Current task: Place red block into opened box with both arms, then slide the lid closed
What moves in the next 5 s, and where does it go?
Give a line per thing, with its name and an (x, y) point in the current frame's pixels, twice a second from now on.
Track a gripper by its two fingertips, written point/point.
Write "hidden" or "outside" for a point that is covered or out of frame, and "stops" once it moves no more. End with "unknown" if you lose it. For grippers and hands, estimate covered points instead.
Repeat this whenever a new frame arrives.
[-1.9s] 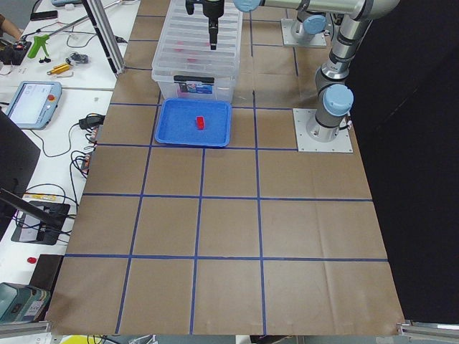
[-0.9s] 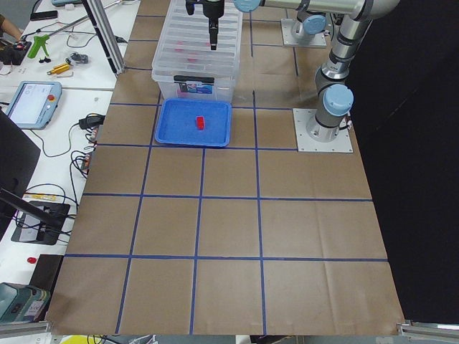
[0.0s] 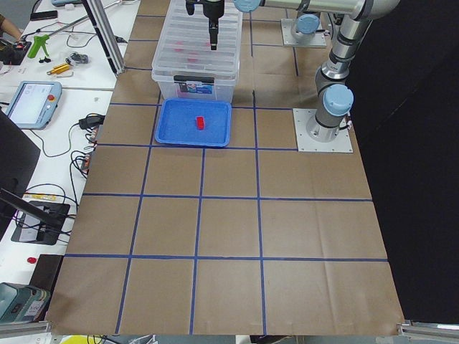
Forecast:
red block: (200, 123) (200, 123) (200, 123) (200, 123) (200, 123) (200, 123) (200, 123) (200, 123) (198, 115) (197, 106) (195, 97)
clear ribbed plastic lid: (199, 33) (199, 32) (200, 27) (201, 22) (202, 16) (203, 12) stops
robot's left gripper: (214, 50)/(214, 35) (214, 50)/(214, 36) (209, 55)/(215, 40) (202, 63)/(218, 52) (196, 68)/(217, 64) (196, 84)/(216, 81) (193, 105)/(213, 103) (191, 116)/(209, 114) (192, 124)/(210, 121) (195, 122)/(203, 122) (193, 104)/(200, 103)
robot's right gripper: outside (221, 2)/outside (219, 2)/outside outside outside outside outside outside outside outside outside

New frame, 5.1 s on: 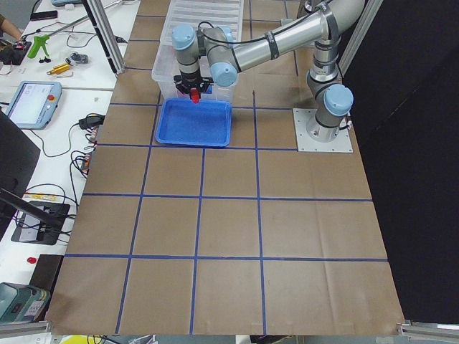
red block: (194, 95) (199, 68) hidden hidden hidden hidden hidden hidden hidden hidden hidden
robot's left gripper: (193, 98)/(200, 97) (195, 68)/(203, 67) (201, 64)/(208, 63) (202, 80)/(209, 80) (203, 84)/(209, 84) (196, 79)/(212, 78) (199, 60)/(216, 57) (201, 47)/(218, 38) (210, 48)/(220, 36) (212, 48)/(214, 34) (211, 49)/(212, 35)

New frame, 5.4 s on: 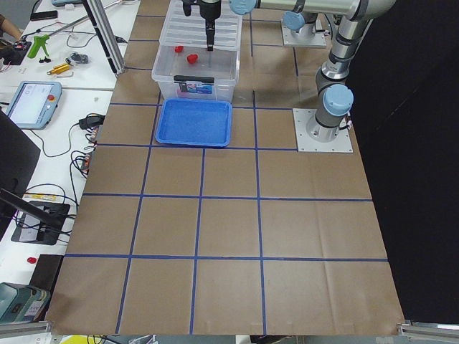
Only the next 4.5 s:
clear ribbed plastic lid: (203, 11) (203, 14) (202, 17) (201, 21) (200, 26) (199, 31) stops

